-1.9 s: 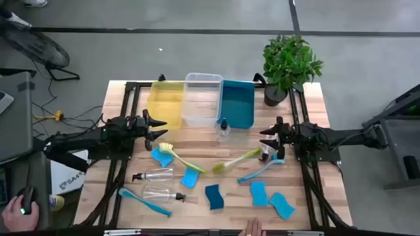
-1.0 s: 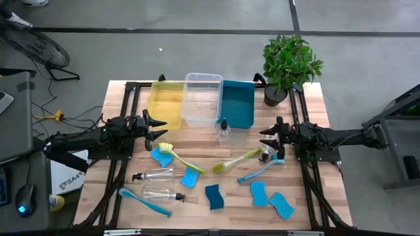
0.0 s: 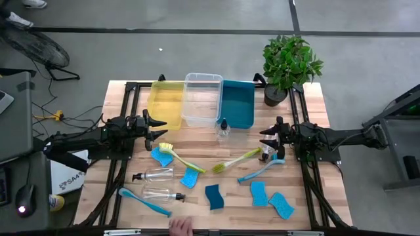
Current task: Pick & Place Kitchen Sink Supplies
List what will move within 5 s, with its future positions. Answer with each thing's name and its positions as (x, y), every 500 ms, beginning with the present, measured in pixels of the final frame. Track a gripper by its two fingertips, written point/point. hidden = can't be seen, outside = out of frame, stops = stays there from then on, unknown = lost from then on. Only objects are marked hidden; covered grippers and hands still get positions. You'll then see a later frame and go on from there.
robot's right gripper: (259, 140)/(259, 133) (259, 137)/(260, 130) (259, 132)/(261, 126) (257, 130)/(259, 123) (253, 134)/(254, 127) (249, 135)/(251, 127) (243, 135)/(245, 126) (236, 140)/(238, 129) (227, 139)/(229, 128) (222, 135)/(225, 123) (219, 134)/(221, 123)

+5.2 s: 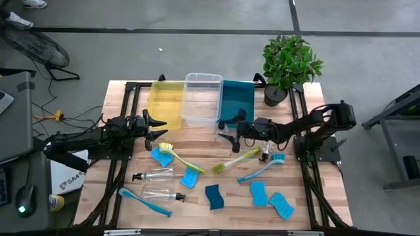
clear pump bottle: (222, 130) (221, 130) (221, 130) (221, 131) (220, 136) (217, 130) (214, 120) (215, 93) (206, 87) (197, 85) (196, 88)
robot's right gripper: (218, 134)/(220, 123) (217, 132)/(219, 121) (217, 130)/(219, 123) (217, 130)/(219, 124) (217, 134)/(217, 128) (222, 133)/(222, 127) (213, 119)/(214, 112) (216, 86)/(218, 79) (203, 80)/(205, 74) (194, 76)/(198, 71) (194, 79)/(197, 75)

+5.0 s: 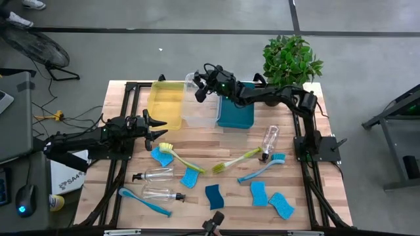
robot's right gripper: (194, 79)/(197, 75) (195, 79)/(198, 75) (195, 81)/(198, 77) (194, 81)/(198, 78) (195, 81)/(198, 78) (194, 82)/(199, 78) (195, 80)/(201, 74) (200, 77)/(206, 70) (219, 87)/(222, 78) (247, 113)/(244, 103) (263, 136)/(256, 127)

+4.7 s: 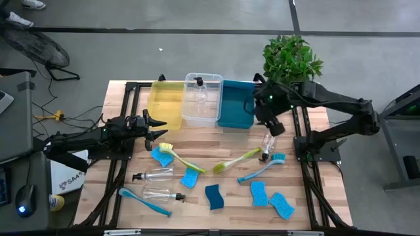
robot's right gripper: (256, 125)/(252, 115) (266, 141)/(259, 134) (273, 150)/(264, 147) (271, 156)/(262, 153) (268, 157)/(260, 153) (267, 158)/(260, 153) (267, 158)/(260, 153) (267, 157)/(260, 152) (266, 155)/(261, 152) (263, 153)/(259, 149) (253, 153)/(249, 148)

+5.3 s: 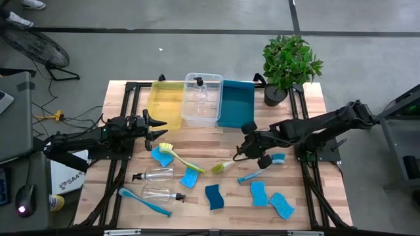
clear pump bottle: hidden (241, 144) (229, 146) (217, 117) (213, 98) (211, 93) (208, 92) (211, 90) (212, 90) stops
robot's right gripper: (244, 152)/(242, 146) (231, 154)/(228, 148) (223, 152)/(220, 146) (214, 117)/(214, 110) (212, 93)/(215, 87) (208, 82)/(212, 77) (205, 85)/(209, 81) (207, 82)/(211, 78) (209, 81)/(213, 78) stops

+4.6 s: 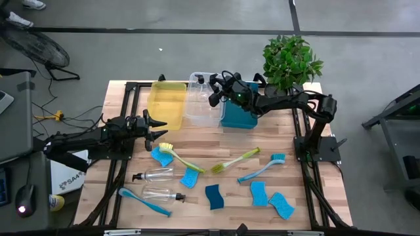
robot's right gripper: (209, 83)/(214, 79) (210, 83)/(215, 79) (210, 85)/(214, 81) (209, 88)/(213, 83) (209, 90)/(215, 83) (211, 92)/(217, 85) (221, 95)/(227, 87) (226, 114)/(230, 104) (236, 126)/(239, 115) (248, 146)/(247, 135) (247, 158)/(245, 148)

